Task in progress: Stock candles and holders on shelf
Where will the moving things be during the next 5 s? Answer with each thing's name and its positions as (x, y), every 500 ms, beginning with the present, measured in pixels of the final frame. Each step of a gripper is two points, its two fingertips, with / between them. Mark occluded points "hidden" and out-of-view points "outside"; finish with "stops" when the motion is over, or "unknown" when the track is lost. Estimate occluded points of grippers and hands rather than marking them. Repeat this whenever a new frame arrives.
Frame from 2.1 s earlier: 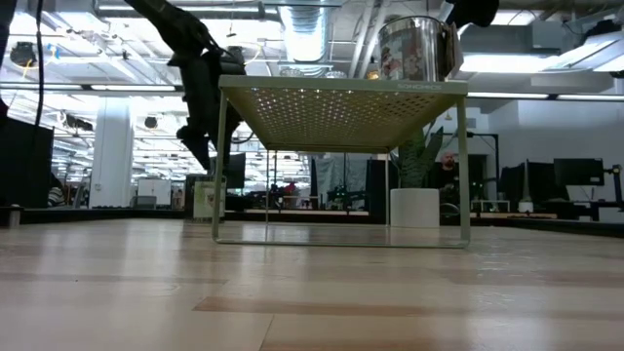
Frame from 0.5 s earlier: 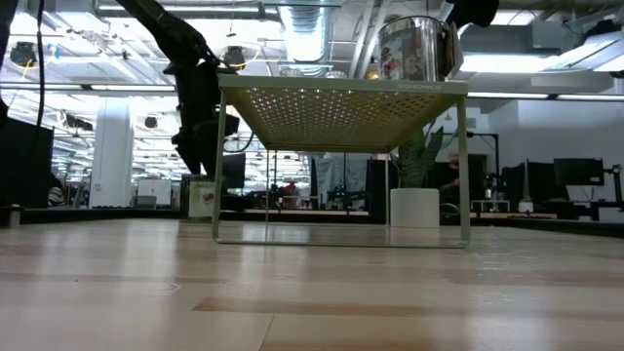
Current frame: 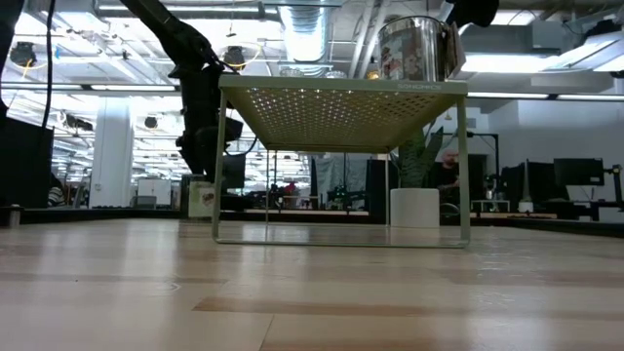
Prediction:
robot's left gripper: (197, 188)/(210, 189) (198, 152)/(211, 153) (195, 124)/(213, 122) (204, 114)/(223, 103) (207, 113)/(229, 98) (212, 111)/(236, 93) (200, 127)/(225, 116) (198, 127)/(225, 116) (196, 159)/(223, 149) (192, 175)/(218, 168) (183, 192)/(210, 185)

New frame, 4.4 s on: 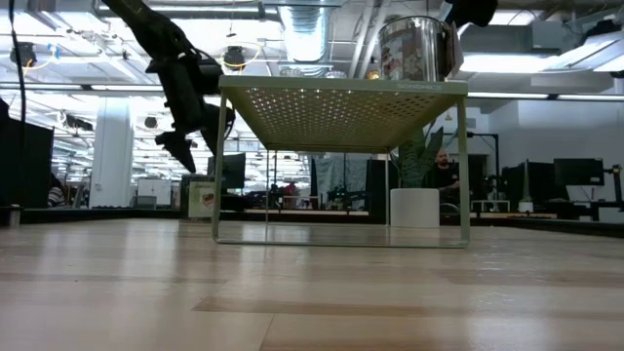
silver candle jar with green label: (201, 198) (201, 198) (201, 198) (200, 198) (199, 198) (201, 198) (202, 198) (201, 194) (209, 109) (213, 10) (278, 19)
robot's left gripper: (193, 171)/(219, 163) (185, 190)/(211, 183) (180, 190)/(211, 184) (185, 187)/(216, 184) (183, 195)/(215, 191) (192, 194)/(220, 189) (193, 194)/(220, 189) (194, 190)/(219, 185) (201, 115)/(223, 97) (208, 21)/outside (277, 12)/outside

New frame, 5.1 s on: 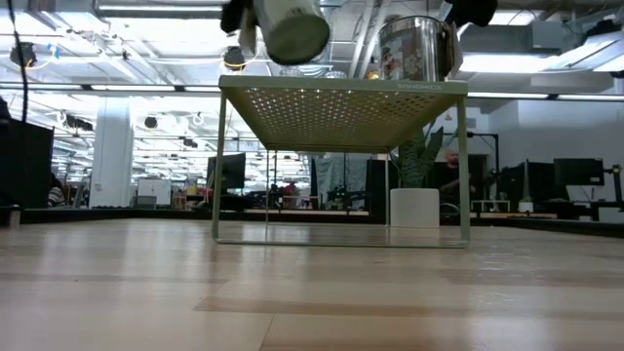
silver candle jar with green label: (291, 21) (307, 35) (318, 44) (320, 48) (322, 50) (325, 49) (325, 49) (332, 48) (339, 47) (339, 47) (347, 48)
robot's left gripper: (288, 23)/outside (313, 52)/(340, 11) (314, 54)/(342, 15) (317, 66)/(347, 30) (323, 62)/(355, 17) outside (254, 46)/(258, 41) (288, 48)/(288, 48) (307, 51)/(307, 51) (289, 31)/(289, 31) (311, 50)/(311, 50)

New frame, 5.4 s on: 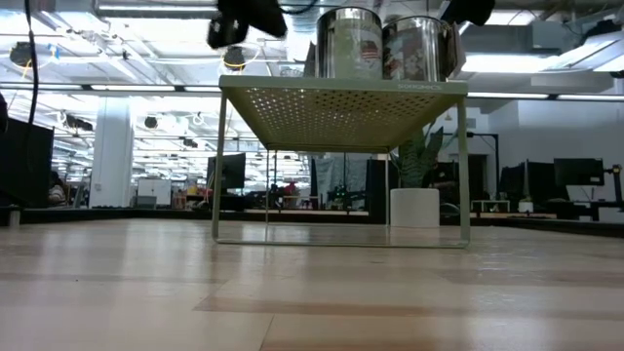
robot's left gripper: (291, 39)/(291, 38) outside outside outside outside outside outside (20, 26)/outside outside outside outside

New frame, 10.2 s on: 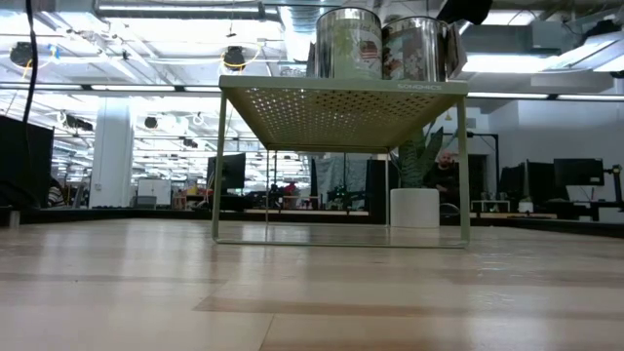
silver candle jar with floral label: hidden hidden hidden hidden hidden hidden (72, 49) (147, 40) (204, 35) (235, 35) (242, 40)
robot's left gripper: outside outside outside outside outside outside (36, 59)/(80, 10) (116, 56)/(166, 9) (174, 46)/(221, 0) (214, 57)/(259, 14) (220, 60)/(266, 17)

